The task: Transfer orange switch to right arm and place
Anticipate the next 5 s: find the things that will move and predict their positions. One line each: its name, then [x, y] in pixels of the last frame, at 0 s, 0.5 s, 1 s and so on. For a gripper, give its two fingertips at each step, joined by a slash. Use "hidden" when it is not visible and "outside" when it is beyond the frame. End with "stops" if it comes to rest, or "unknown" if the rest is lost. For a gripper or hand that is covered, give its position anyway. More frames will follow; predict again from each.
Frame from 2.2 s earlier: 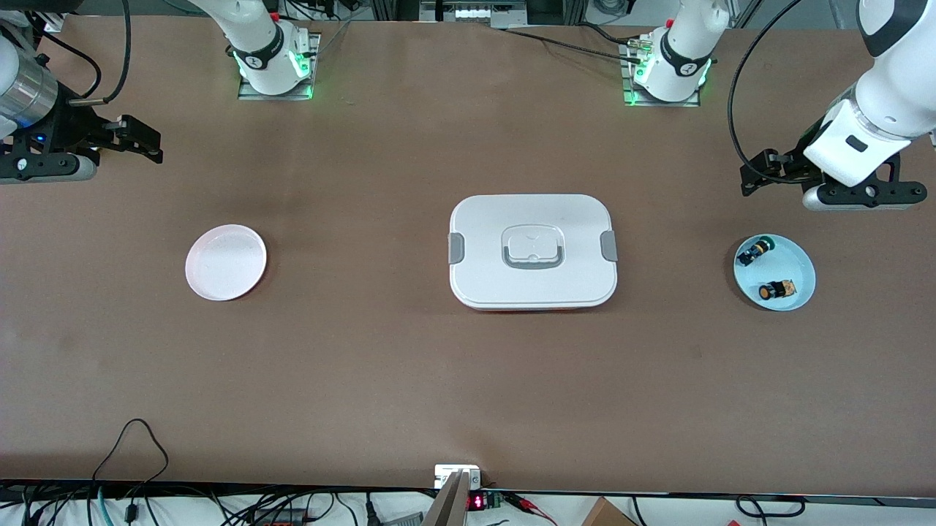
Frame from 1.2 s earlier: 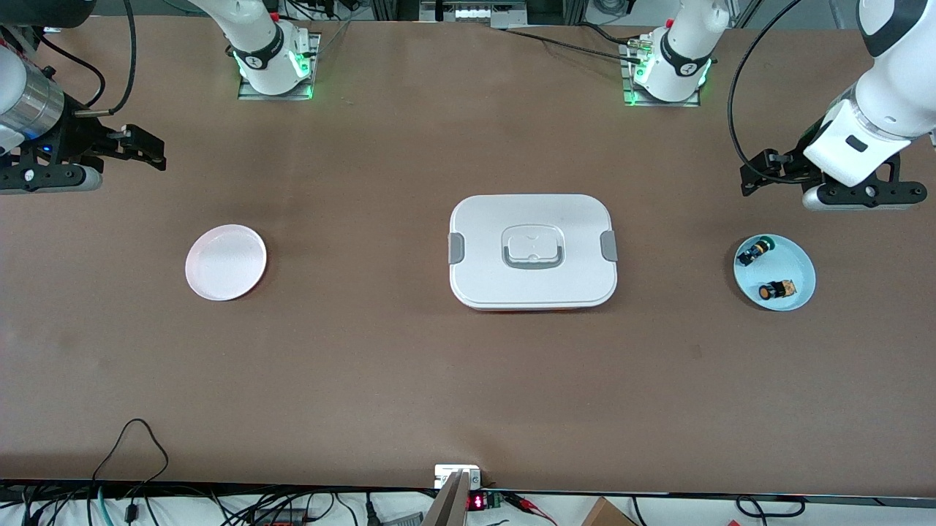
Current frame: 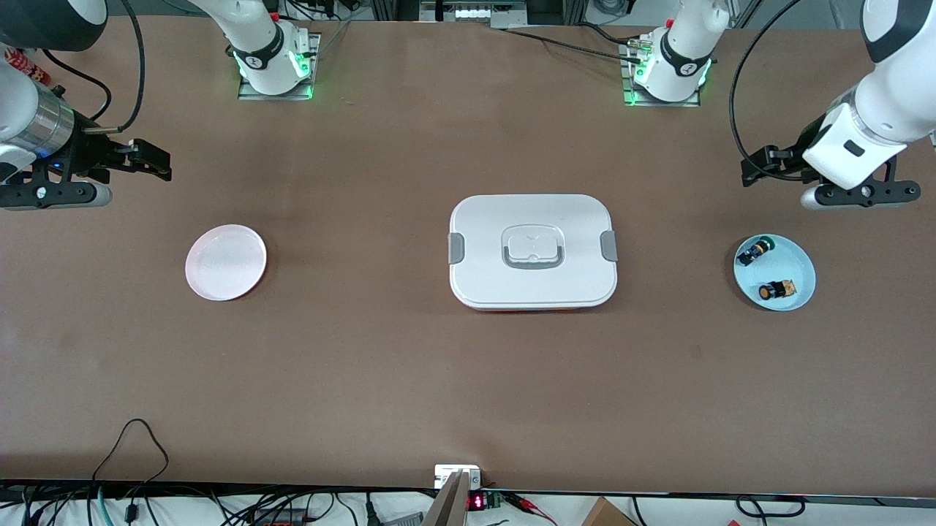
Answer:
robot's left gripper: [745, 182]/[800, 179] [795, 221]/[841, 209] [793, 279]/[835, 267] [783, 295]/[823, 286] [788, 296]/[824, 287] [777, 294]/[810, 285] [769, 290]/[802, 282] [769, 295]/[801, 286] [769, 296]/[801, 288] [770, 294]/[797, 287] [770, 291]/[794, 284]
robot's right gripper: [109, 179]/[166, 177] [111, 180]/[167, 177] [129, 186]/[185, 182] [129, 194]/[185, 190] [117, 194]/[174, 191] [129, 199]/[185, 195] [138, 204]/[192, 200] stops

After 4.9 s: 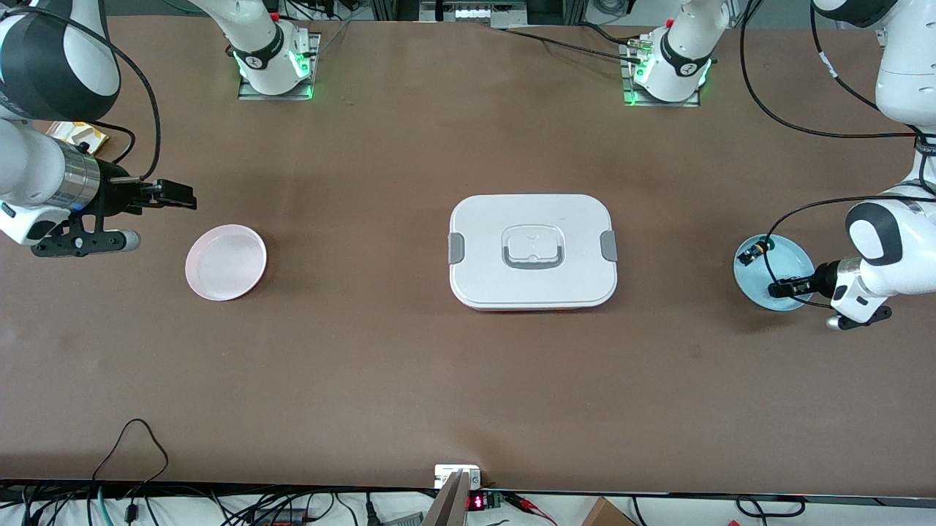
orange and black switch: [784, 289] [793, 288] [781, 282] [730, 265] [679, 249] [625, 233] [552, 213] [477, 192] [443, 185] [431, 186] [421, 187]
robot's left gripper: [771, 292]/[795, 285] [780, 291]/[803, 284] [780, 290]/[804, 286] [735, 276]/[762, 282] [659, 237]/[681, 254] [626, 210]/[635, 240] [541, 180]/[544, 225] [451, 158]/[454, 206] [436, 156]/[440, 202] [422, 161]/[428, 207] [413, 161]/[420, 207]
robot's right gripper: [141, 209]/[191, 205] [149, 208]/[197, 202] [213, 190]/[249, 176] [293, 170]/[312, 148] [338, 174]/[336, 160] [409, 177]/[412, 164] [437, 171]/[440, 180] [440, 176]/[442, 190] [431, 189]/[427, 206] [421, 197]/[414, 217] [425, 188]/[417, 210]

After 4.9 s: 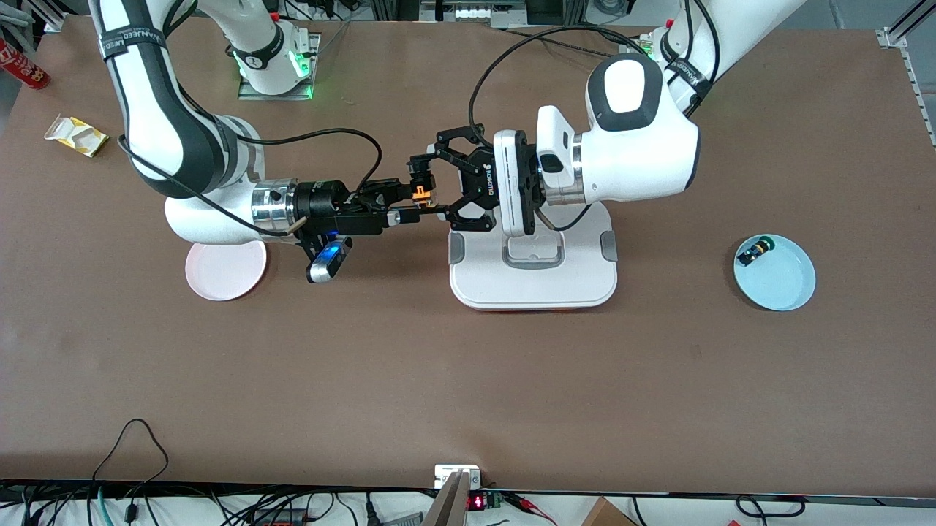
orange and black switch: [421, 187] [421, 187] [421, 187] [422, 188] [422, 189] [418, 190] [391, 189] [365, 187] hidden hidden hidden
robot's left gripper: [413, 161]/[420, 207] [413, 162]/[420, 208] [413, 162]/[420, 208] [413, 163]/[421, 209] [413, 163]/[421, 209] [417, 155]/[427, 216] [465, 142]/[466, 204] [532, 105]/[529, 166] [574, 79]/[589, 133] [633, 130]/[671, 168] [709, 192]/[763, 211]
robot's right gripper: [428, 191]/[420, 213] [419, 183]/[410, 206] [423, 180]/[413, 204] [436, 178]/[432, 191] [437, 178]/[433, 189] [437, 179]/[433, 189] [416, 184]/[414, 191] [377, 183]/[380, 183] [328, 192]/[338, 185] [273, 218]/[284, 205] [228, 254]/[237, 236]

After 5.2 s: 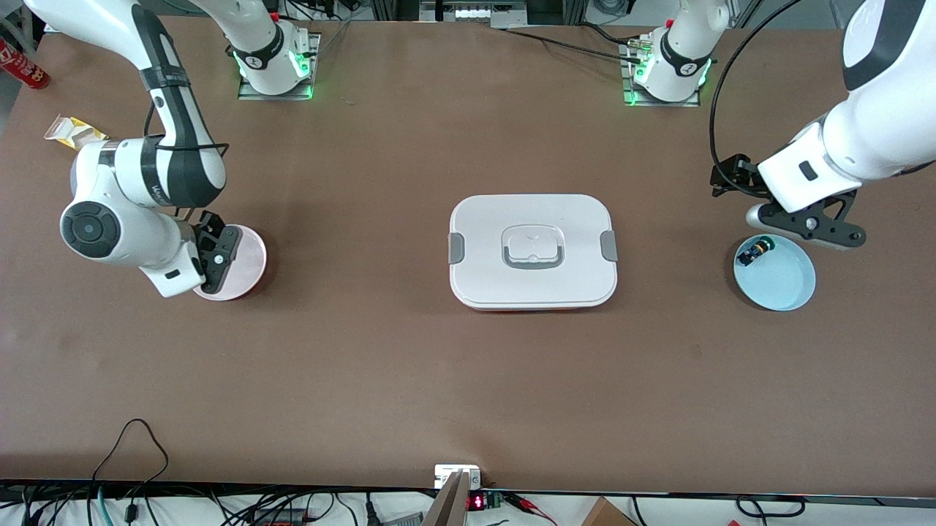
robot's left gripper: [717, 191]/[773, 206] [741, 191]/[798, 195] [737, 184]/[793, 188] [749, 182]/[805, 184] stops
robot's right gripper: [213, 262]/[221, 243] [208, 277]/[213, 258] [222, 273]/[227, 256] [228, 271]/[233, 252] [202, 289]/[219, 253] [190, 268]/[220, 238] [204, 223]/[245, 213] [129, 227]/[183, 219] [94, 209]/[149, 206] [102, 192]/[155, 194] [86, 172]/[141, 172]

